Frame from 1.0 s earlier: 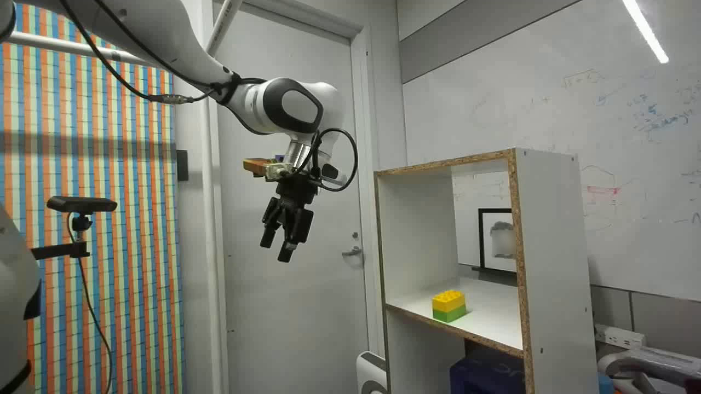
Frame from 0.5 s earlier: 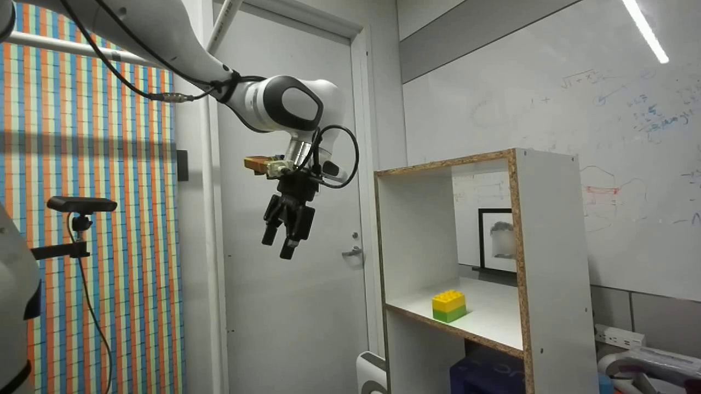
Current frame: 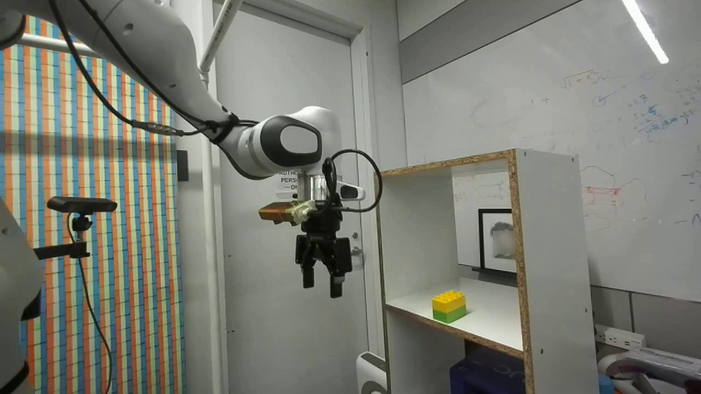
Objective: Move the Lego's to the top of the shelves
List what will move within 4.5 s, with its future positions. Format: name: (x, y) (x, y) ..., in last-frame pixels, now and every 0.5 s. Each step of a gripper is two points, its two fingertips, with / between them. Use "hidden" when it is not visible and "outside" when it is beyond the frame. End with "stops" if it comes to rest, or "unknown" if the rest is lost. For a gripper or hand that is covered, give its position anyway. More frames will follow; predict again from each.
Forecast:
yellow and green Lego stack: (449, 305) (449, 305) (449, 305) (449, 305) (434, 302) (416, 264) (399, 214) (381, 164) (422, 152) (438, 155)
gripper: (336, 295)/(310, 287) (389, 319)/(361, 305) (431, 321)/(400, 306) (459, 310)/(428, 296) (452, 305)/(439, 299) (386, 291)/(377, 284) (352, 244)/(344, 239) (374, 161)/(367, 159) (434, 150)/(426, 148) (448, 160)/(434, 156)

